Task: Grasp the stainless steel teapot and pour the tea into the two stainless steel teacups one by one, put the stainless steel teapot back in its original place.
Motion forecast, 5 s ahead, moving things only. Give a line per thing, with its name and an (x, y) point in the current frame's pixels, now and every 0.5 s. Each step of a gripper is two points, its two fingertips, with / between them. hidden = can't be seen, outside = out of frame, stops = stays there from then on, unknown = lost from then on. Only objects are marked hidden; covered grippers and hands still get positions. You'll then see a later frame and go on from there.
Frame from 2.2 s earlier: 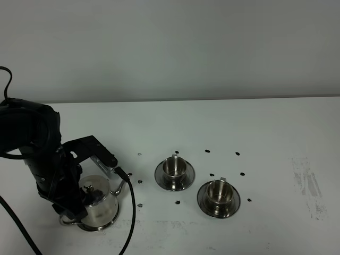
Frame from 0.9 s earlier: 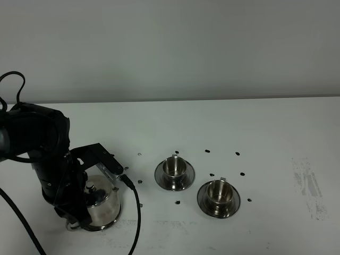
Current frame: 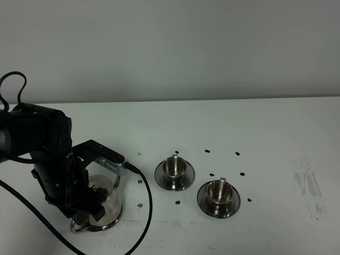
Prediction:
stainless steel teapot: (100, 203) (100, 203) (100, 202) (102, 201) (102, 201) (101, 202) (100, 200) (100, 197) (99, 194) (100, 185) (102, 176)
black robot gripper: (75, 220)/(82, 224) (75, 220)/(82, 224) (75, 219)/(82, 223) (76, 218)/(83, 222) (76, 219)/(83, 222) (75, 220)/(82, 224) (74, 217)/(81, 220) (75, 212)/(81, 216) (74, 209)/(81, 213) (74, 200)/(80, 204) (75, 188)/(80, 193)

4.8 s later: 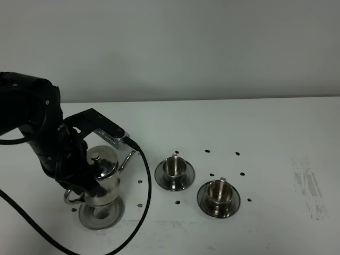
stainless steel teapot: (101, 176) (104, 176) (105, 172) (99, 165) (101, 157) (109, 150) (119, 144) (128, 138) stops
black robot gripper: (74, 190)/(80, 194) (78, 184)/(80, 190) (78, 171)/(77, 178) (71, 161)/(69, 167) (74, 153)/(71, 159) (84, 144)/(82, 151) (96, 136)/(94, 142) (107, 128)/(105, 134) (109, 128)/(106, 133) (111, 127)/(108, 133) (114, 125)/(110, 131)

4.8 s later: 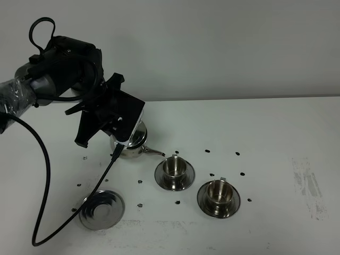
stainless steel teapot: (129, 139) (132, 139) (135, 140) (137, 139) (136, 138) (137, 137) (139, 135) (139, 134) stops
black robot gripper: (113, 125)/(109, 131) (117, 125)/(113, 130) (121, 125)/(117, 130) (123, 124)/(119, 129) (123, 123)/(119, 127) (125, 122)/(120, 127) (127, 120)/(122, 125) (127, 119)/(123, 124) stops

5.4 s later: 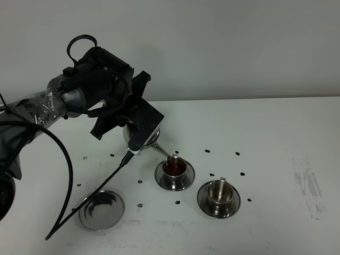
stainless steel teapot: (141, 132) (141, 132) (141, 132) (141, 132) (142, 135) (145, 138) (146, 141) (141, 143) (140, 146) (141, 147) (144, 142)
black robot gripper: (129, 117)/(125, 122) (129, 117)/(125, 122) (129, 117)/(125, 122) (129, 117)/(124, 122) (128, 123)/(125, 129) (128, 135)/(127, 141) (124, 147)/(128, 153) (119, 152)/(125, 157) (117, 155)/(123, 159) (119, 156)/(124, 160) (120, 151)/(126, 155)

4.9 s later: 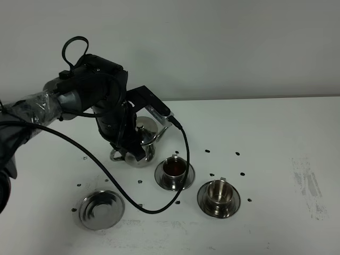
stainless steel teapot: (141, 142) (149, 146) (154, 151) (153, 151) (153, 148) (157, 150) (158, 152) (157, 151) (157, 150) (167, 140) (176, 133)
black robot gripper: (119, 152)/(125, 156) (125, 146)/(127, 152) (131, 141)/(128, 147) (131, 138)/(127, 143) (132, 134)/(127, 140) (135, 135)/(131, 141) (134, 137)/(130, 143) (136, 134)/(132, 139) (140, 130)/(135, 135) (150, 121)/(145, 126) (160, 116)/(155, 121)

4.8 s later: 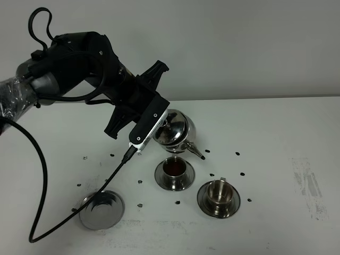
stainless steel teapot: (175, 131) (178, 136) (181, 141) (191, 136) (199, 138) (200, 144) (200, 146) stops
black robot gripper: (158, 114)/(153, 119) (162, 118)/(157, 123) (167, 121)/(162, 126) (177, 117)/(172, 122) (186, 119)/(180, 124) (188, 124)/(182, 128) (189, 125)/(184, 130) (190, 126)/(185, 129) (191, 126)/(186, 129) (193, 126)/(187, 129) (194, 125)/(189, 129)

